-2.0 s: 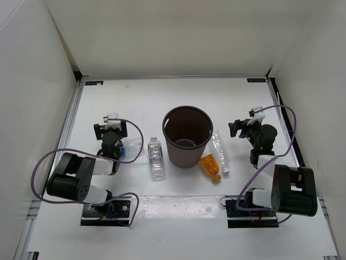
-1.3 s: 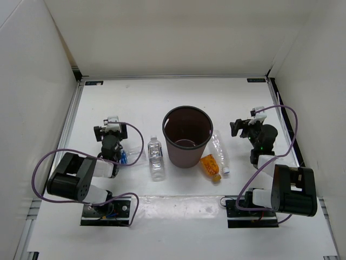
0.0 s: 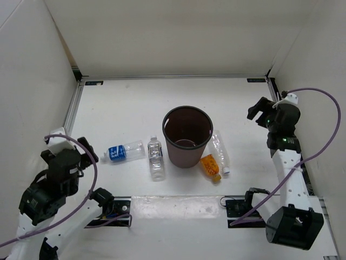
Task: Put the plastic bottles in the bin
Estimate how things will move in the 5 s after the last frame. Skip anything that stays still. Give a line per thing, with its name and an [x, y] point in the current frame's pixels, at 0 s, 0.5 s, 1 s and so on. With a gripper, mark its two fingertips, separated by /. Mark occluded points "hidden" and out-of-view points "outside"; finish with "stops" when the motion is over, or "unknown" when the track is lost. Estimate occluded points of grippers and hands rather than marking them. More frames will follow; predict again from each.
orange bottle: [211, 167] [211, 167] [211, 167] [211, 168] [210, 168] [209, 168] [207, 170] [204, 173] stops
clear unlabelled bottle: [220, 151] [220, 151] [220, 151] [219, 151] [218, 150] [219, 149] [226, 150] [235, 133] [225, 104] [198, 113] [193, 125]
robot's left gripper: [68, 154]/[90, 146] [85, 146]/[107, 143] [84, 147]/[106, 143] [85, 146]/[107, 143] [85, 146]/[107, 143] [85, 146]/[107, 142] [85, 147]/[107, 143] [85, 147]/[108, 143] [86, 146]/[109, 143] stops
robot's right gripper: [250, 109]/[266, 115] [225, 127]/[244, 129] [231, 135]/[247, 142] [211, 143]/[226, 148] [208, 142]/[221, 145] [211, 144]/[222, 145] [216, 147]/[227, 146] [229, 125]/[242, 126] [217, 102]/[231, 100] [184, 109]/[198, 106] [189, 122]/[201, 121]

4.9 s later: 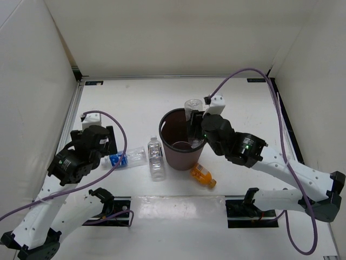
bottle with blue label: [127, 159] [127, 156] [126, 156] [127, 157] [127, 158] [127, 156] [124, 152] [118, 146] [107, 113] [160, 92] [173, 101]
clear unlabelled bottle: [194, 122] [187, 139] [181, 139] [178, 138] [178, 138] [178, 138] [178, 138] [178, 138] [178, 138] [178, 138] hidden
robot's left gripper: [88, 145]/[110, 143] [90, 145]/[112, 143] [90, 145]/[112, 143] [91, 145]/[113, 143] [119, 157]/[134, 145] [121, 160]/[124, 142] [124, 161]/[126, 144] [121, 157]/[125, 145] [107, 117]/[115, 104] [153, 100]/[170, 99] [172, 105]/[189, 108]
robot's right gripper: [187, 122]/[200, 120] [191, 116]/[212, 117] [245, 120]/[267, 125] [243, 140]/[264, 143] [252, 142]/[268, 145] [247, 144]/[264, 145] stops

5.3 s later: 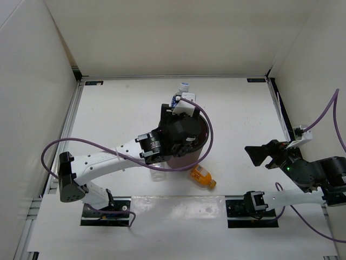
bottle with blue label: [180, 106] [184, 129] stops
orange bottle: [203, 175] [203, 175] [203, 175] [203, 175] [203, 175] [203, 175] [203, 175] [200, 178] [196, 185] [194, 192] [195, 191]
robot's left gripper: [169, 111]/[188, 113] [160, 114]/[183, 116] [98, 124]/[122, 120] [89, 143]/[111, 139] [106, 149]/[128, 150] [110, 149]/[131, 151] [110, 150]/[131, 151] [111, 151]/[132, 152] [113, 151]/[134, 153] stops
robot's right gripper: [246, 147]/[261, 145] [246, 147]/[261, 145] [246, 147]/[261, 145] [233, 155]/[249, 152] [220, 168]/[230, 168] [216, 170]/[230, 170] [210, 165]/[226, 167] [196, 174]/[209, 169] [193, 175]/[207, 170] [187, 188]/[200, 179] [189, 187]/[203, 178]

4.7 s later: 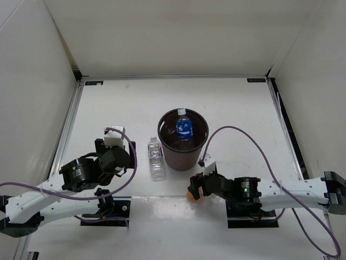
brown bin: [183, 139] [183, 139] [172, 129] [168, 126] stops
bottle with blue label: [184, 130] [184, 130] [176, 122] [172, 119] [172, 119] [172, 119] [172, 119] [172, 120] [174, 120] stops
clear ribbed bottle with label: [156, 159] [156, 159] [151, 159] [149, 158] [149, 158] [149, 158] [149, 158] [149, 158] [150, 158] [150, 158] [148, 155]
orange bottle: [196, 194] [194, 188] [191, 193] hidden [199, 184] [209, 124] [183, 108] [171, 110] [167, 120] [164, 131] [164, 131]
clear unlabelled bottle: [176, 138] [176, 138] [170, 128] [167, 124] [167, 124] [167, 124] hidden hidden hidden hidden hidden
robot's left gripper: [114, 151]/[135, 153] [114, 151]/[135, 153] [114, 151]/[135, 153] [113, 151]/[134, 153] [111, 152]/[132, 153] [113, 153]/[134, 155] [115, 153]/[135, 155] [115, 153]/[135, 155] [115, 153]/[136, 155] [125, 161]/[144, 160] [134, 161]/[150, 155]
robot's right gripper: [188, 188]/[202, 178] [188, 184]/[204, 177] [185, 193]/[199, 185] [179, 195]/[191, 187] [189, 192]/[202, 185] [205, 119]/[218, 119] [161, 105]/[174, 100] [160, 110]/[175, 104] [180, 108]/[198, 103] [226, 132]/[247, 127] [233, 148]/[253, 145]

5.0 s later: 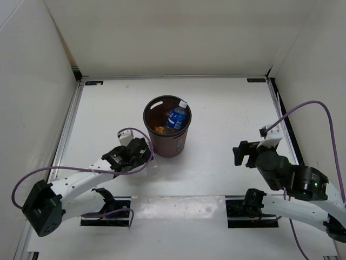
clear ribbed bottle with label: [148, 155] [145, 154] [144, 153] [130, 146] [128, 97] [142, 93] [156, 97] [164, 109] stops
robot's left gripper: [133, 162]/[149, 155] [139, 157]/[153, 150] [143, 156]/[154, 148] [126, 153]/[139, 145] [114, 97]/[132, 91] [144, 99]/[163, 102] [146, 100]/[166, 103] [125, 98]/[149, 99] [92, 142]/[114, 138] [80, 143]/[102, 135] [69, 153]/[90, 142]
robot's right gripper: [234, 148]/[254, 145] [220, 157]/[239, 151] [221, 156]/[240, 150] [221, 156]/[239, 150] [220, 156]/[239, 150] [220, 156]/[238, 150] [220, 156]/[238, 150] [220, 155]/[238, 150] [225, 152]/[245, 150] stops

